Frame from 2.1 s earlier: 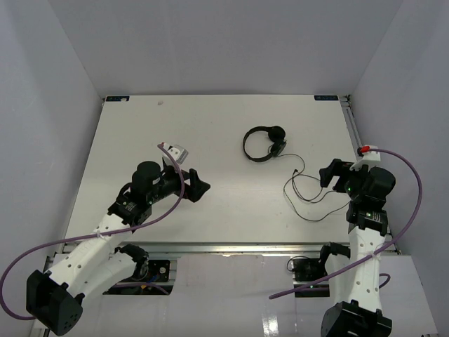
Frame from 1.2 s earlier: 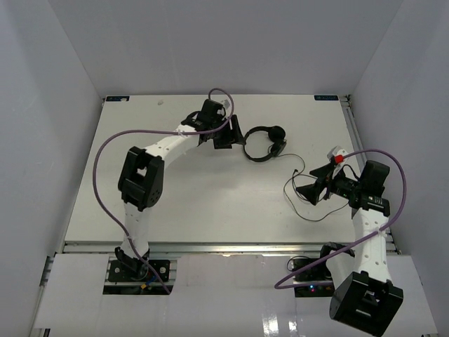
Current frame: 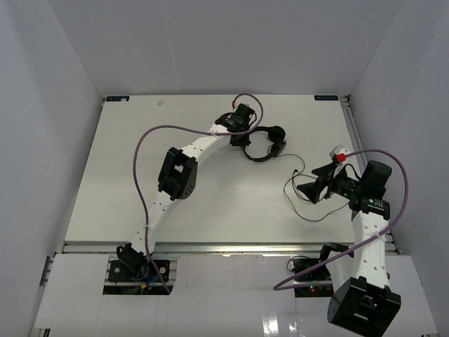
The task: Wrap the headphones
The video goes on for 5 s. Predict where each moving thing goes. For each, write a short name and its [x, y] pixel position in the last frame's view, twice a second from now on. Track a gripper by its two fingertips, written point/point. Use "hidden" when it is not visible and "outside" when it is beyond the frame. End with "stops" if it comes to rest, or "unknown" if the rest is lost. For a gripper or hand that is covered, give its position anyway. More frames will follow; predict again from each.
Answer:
black headphones: [265, 144] [263, 146] [254, 155] [239, 161] [241, 154] [245, 138] [244, 133] [242, 134] [237, 133] [230, 122] [232, 108]
thin black headphone cable: [312, 191] [312, 191] [309, 193] [305, 198] [306, 201] [306, 198] [306, 195] [305, 194] [304, 193] [301, 188] [299, 182]
robot's left gripper: [240, 145]/[245, 145] [245, 146]/[245, 146] [232, 155]/[233, 156] [212, 157]/[213, 157] [217, 146]/[217, 146] [219, 130]/[219, 130] [218, 127]/[218, 127] [216, 129]/[216, 129] [210, 130]/[211, 130] [201, 121]/[202, 121] [211, 113]/[211, 113]
robot's right gripper: [297, 185]/[312, 171] [300, 185]/[315, 171] [300, 192]/[313, 174] [293, 189]/[302, 165] [268, 192]/[269, 169] [265, 198]/[265, 176] [267, 195]/[269, 172] [268, 189]/[273, 165] [267, 189]/[272, 166] [268, 189]/[272, 171] [265, 178]/[266, 176]

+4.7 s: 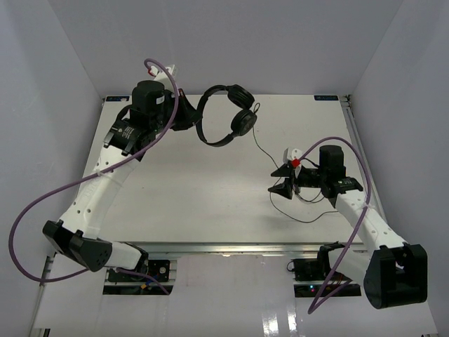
black headphones: [227, 116] [236, 102] [251, 116] [258, 148] [257, 170] [255, 180] [257, 183] [260, 181] [264, 172] [269, 149] [272, 128]
thin black headphone cable: [300, 185] [299, 180] [300, 188] [303, 195] [307, 197] [308, 195] [306, 194] [305, 194] [304, 190] [300, 181] [293, 173]
robot's left gripper: [201, 116]/[202, 116] [214, 112]/[214, 112] [228, 118]/[228, 118] [236, 151]/[236, 151] [237, 167]/[238, 168] [236, 169]/[237, 169] [238, 171]/[238, 171] [241, 173]/[241, 173] [244, 168]/[245, 169] [252, 140]/[253, 140] [249, 122]/[250, 122]
robot's right gripper: [268, 188]/[270, 175] [263, 178]/[263, 177] [256, 173]/[256, 172] [274, 167]/[274, 166] [286, 155]/[286, 154] [284, 157]/[284, 156] [286, 159]/[287, 159] [273, 161]/[274, 160] [275, 161]/[276, 160] [266, 159]/[267, 156] [262, 175]/[262, 172]

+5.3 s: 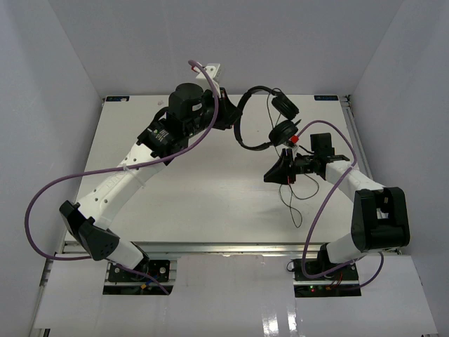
black headphones: [267, 119] [245, 95] [237, 97] [245, 123] [254, 173] [260, 187] [267, 174] [274, 150] [276, 120] [269, 83] [243, 79]
thin black headphone cable: [290, 166] [277, 148] [275, 147] [280, 159] [289, 174] [291, 178] [292, 177] [293, 167] [286, 151] [274, 132] [269, 132]
robot's left gripper: [240, 111]/[240, 111] [215, 93]/[215, 93] [207, 90]/[207, 90] [222, 122]/[222, 122] [235, 170]/[235, 170] [242, 178]/[242, 178] [247, 161]/[247, 161] [254, 136]/[255, 137] [251, 102]/[251, 102] [237, 77]/[237, 77] [215, 79]/[216, 79]
robot's right gripper: [263, 179]/[263, 176] [266, 185]/[266, 183] [269, 188]/[269, 188] [281, 164]/[282, 163] [287, 148]/[287, 148] [281, 159]/[282, 158] [276, 164]/[276, 163] [266, 167]/[267, 165] [264, 178]/[264, 175] [265, 184]/[265, 183] [275, 184]/[275, 184]

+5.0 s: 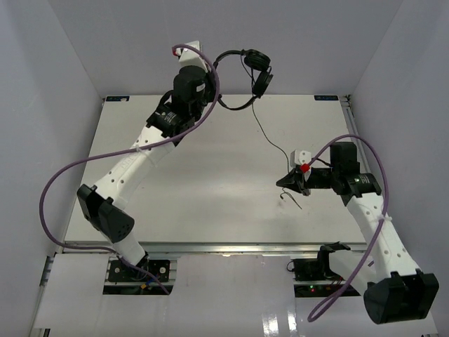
black headphones: [243, 79] [246, 133] [257, 180] [260, 183] [265, 180] [276, 171] [287, 147] [286, 126] [258, 109] [243, 100] [243, 96]
thin black headphone cable: [269, 132] [271, 150] [285, 169] [284, 167] [282, 173] [277, 172] [286, 156] [286, 142] [271, 136] [240, 102] [254, 114]
robot's left gripper: [214, 82]/[215, 82] [222, 129]/[222, 129] [237, 169]/[237, 169] [240, 170]/[241, 170] [246, 168]/[246, 168] [258, 160]/[258, 160] [268, 135]/[268, 135] [262, 114]/[262, 115] [229, 105]/[229, 105] [216, 98]/[217, 98] [216, 95]/[216, 95]
robot's right gripper: [276, 183]/[276, 183] [288, 154]/[288, 153] [288, 142]/[289, 141] [293, 145]/[293, 144] [287, 155]/[287, 155] [278, 161]/[278, 160] [268, 162]/[269, 160] [266, 167]/[267, 165] [266, 170]/[267, 168] [266, 172]/[266, 170] [264, 164]/[274, 149]

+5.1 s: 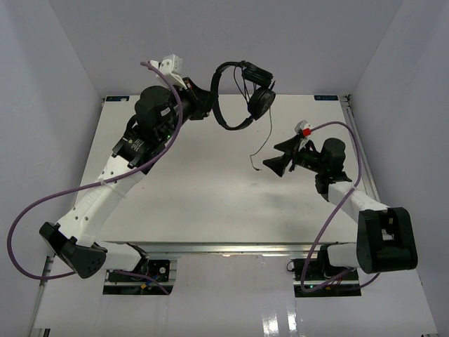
black headphones: [243, 95] [245, 96] [246, 97] [247, 99] [247, 99] [245, 101] [245, 103] [254, 108] [260, 114] [260, 122] [259, 144]
thin black headphone cable: [257, 116] [247, 113] [250, 104] [251, 110] [250, 114] [253, 122] [260, 134] [269, 134] [272, 139] [269, 144] [269, 155]
robot's left gripper: [216, 94]/[217, 94] [217, 94]/[218, 94] [218, 95]/[219, 95] [220, 96]/[221, 96] [221, 97]/[221, 97] [219, 97]/[219, 97] [216, 101]/[216, 101] [229, 108]/[230, 108] [236, 116]/[236, 116] [240, 120]/[241, 120] [235, 144]/[235, 144]
robot's right gripper: [263, 160]/[274, 146] [242, 160]/[244, 149] [246, 157]/[251, 140] [238, 149]/[242, 139] [238, 145]/[238, 144] [246, 158]/[246, 157] [263, 183]/[263, 183] [285, 173]/[285, 172] [281, 198]/[281, 197] [276, 196]/[276, 196] [285, 173]/[285, 173]

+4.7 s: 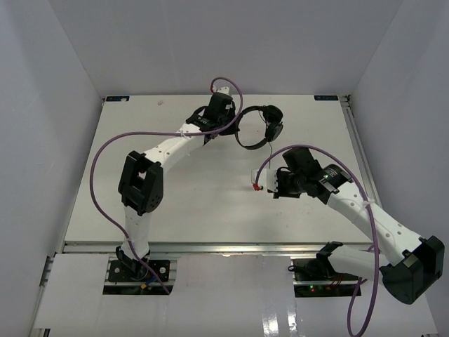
black headphones: [259, 127] [259, 156] [263, 171] [268, 175] [267, 176] [264, 175] [261, 173] [263, 171] [267, 164] [270, 153] [271, 149]
thin black headphone cable: [268, 145] [270, 162] [274, 170] [278, 171] [277, 171] [271, 171] [264, 172] [267, 172] [273, 165] [277, 152] [277, 147]
robot's left gripper: [237, 128]/[237, 128] [238, 154]/[238, 154] [244, 166]/[244, 166] [249, 169]/[249, 169] [246, 169]/[246, 169] [243, 164]/[243, 164] [243, 161]/[243, 161] [244, 160]/[245, 160] [250, 150]/[250, 150] [251, 142]/[252, 143] [247, 140]/[247, 140]
robot's right gripper: [279, 189]/[279, 188] [287, 164]/[287, 163] [291, 157]/[291, 156] [295, 156]/[296, 155] [287, 161]/[287, 160] [270, 161]/[270, 160] [266, 162]/[267, 156] [263, 166]/[265, 156] [261, 174]/[261, 162] [262, 180]/[260, 169] [266, 180]/[265, 172]

